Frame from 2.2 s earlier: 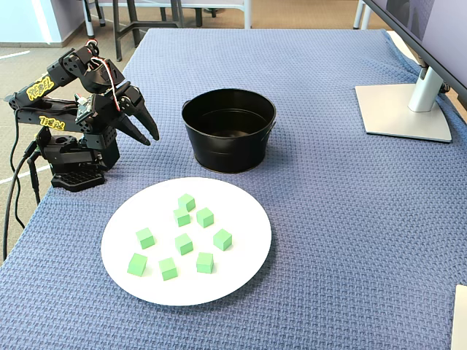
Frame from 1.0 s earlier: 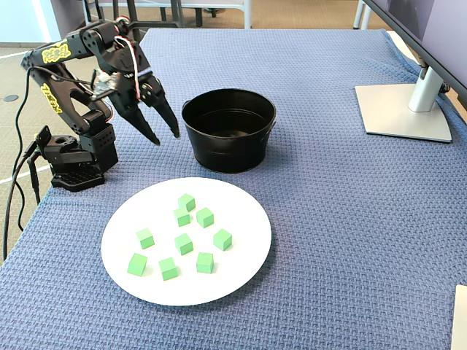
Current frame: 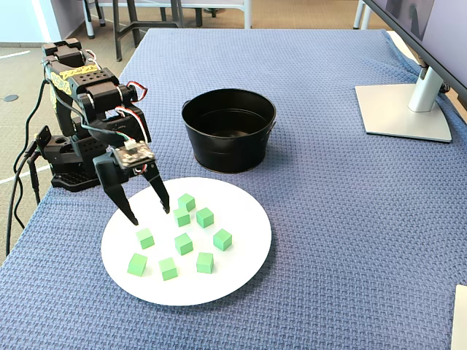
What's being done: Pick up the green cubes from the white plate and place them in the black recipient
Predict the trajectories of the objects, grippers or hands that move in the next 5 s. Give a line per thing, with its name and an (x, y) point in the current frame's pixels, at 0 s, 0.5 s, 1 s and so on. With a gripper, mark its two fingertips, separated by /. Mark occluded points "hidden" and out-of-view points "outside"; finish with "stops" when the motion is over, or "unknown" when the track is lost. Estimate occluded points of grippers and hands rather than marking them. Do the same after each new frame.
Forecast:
green cube: (183, 244) (183, 244) (183, 244) (183, 244) (183, 244) (183, 244) (183, 244) (183, 218) (184, 186) (184, 154) (202, 149)
gripper: (141, 227)/(157, 221) (155, 248)/(176, 239) (162, 241)/(184, 234) (173, 235)/(194, 228) (175, 242)/(195, 235) (172, 254)/(191, 247) (173, 259)/(191, 252) (175, 262)/(179, 261) (169, 244)/(173, 243) (182, 165)/(185, 164) (214, 125)/(217, 124)

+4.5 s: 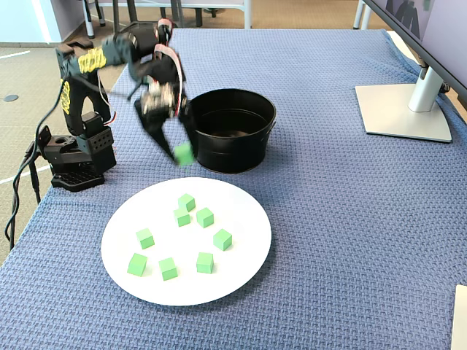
green cube: (184, 154) (202, 149) (221, 145) (236, 141) stops
green cube: (205, 217) (205, 217) (205, 217) (205, 217) (205, 217) (205, 217) (204, 214) (199, 196) (193, 178) (205, 129) hidden
gripper: (182, 165)/(185, 164) (214, 125)/(217, 124) (220, 117)/(253, 99) (210, 140)/(252, 121) (192, 210)/(235, 195) (190, 223)/(222, 209) (198, 228)/(225, 215) (204, 227)/(208, 225) (196, 217)/(199, 216) (208, 127)/(211, 125) (224, 109)/(226, 108)

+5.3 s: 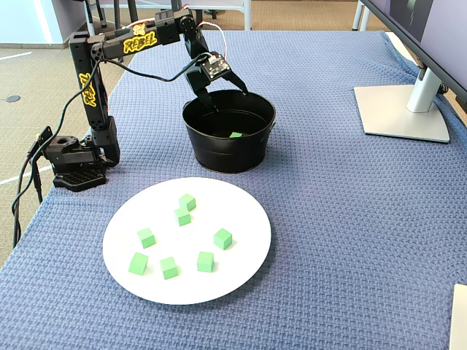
green cube: (182, 217) (182, 217) (182, 217) (182, 217) (182, 217) (182, 217) (181, 217) (176, 207) (187, 158) (218, 112) (229, 115)
gripper: (223, 113)/(244, 101) (213, 116)/(240, 102) (188, 188)/(216, 177) (177, 217)/(205, 209) (168, 222)/(195, 214) (171, 227)/(195, 217) (175, 228)/(196, 220) (176, 225)/(178, 224) (181, 166)/(184, 165) (225, 113)/(228, 111) (227, 121)/(241, 115)

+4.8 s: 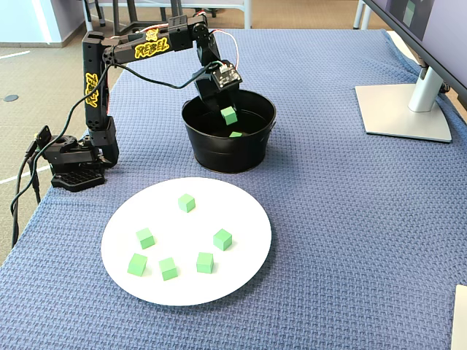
green cube: (187, 203) (187, 203) (187, 203) (187, 203) (187, 203) (187, 203) (187, 203) (187, 203) (182, 176) (198, 125) (213, 112)
gripper: (230, 122)/(232, 121) (223, 120)/(245, 110) (197, 141)/(220, 129) (171, 186)/(188, 172) (181, 198)/(198, 184) (186, 206)/(204, 191) (187, 211)/(205, 197) (189, 213)/(194, 209) (186, 203)/(189, 201) (191, 122)/(194, 121) (218, 115)/(227, 110)

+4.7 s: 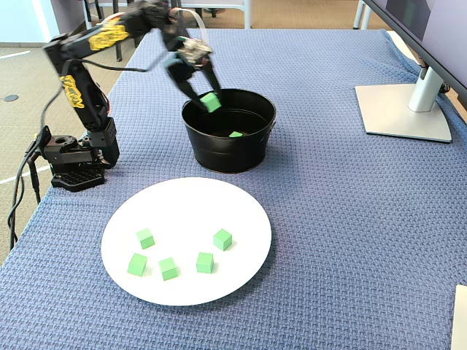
green cube: (211, 102) (214, 119) (217, 135) (218, 142) stops
gripper: (213, 109)/(216, 108) (219, 114)/(239, 100) (185, 131)/(213, 116) (153, 203)/(181, 193) (141, 225)/(164, 210) (145, 237)/(171, 223) (139, 239)/(167, 229) (136, 249)/(164, 239) (138, 255)/(163, 246) (137, 253)/(158, 245) (138, 243)/(142, 242)

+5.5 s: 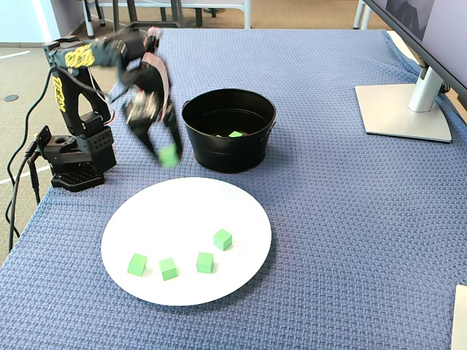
green cube: (169, 156) (201, 141) (220, 132) (221, 135) stops
gripper: (164, 169)/(167, 168) (217, 112)/(219, 111) (217, 115)/(241, 105) (176, 106)/(191, 97) (161, 188)/(178, 180) (142, 225)/(163, 218) (132, 242)/(150, 228) (138, 266)/(158, 247) (153, 260)/(167, 245) (159, 247)/(178, 224) (164, 248)/(178, 224)

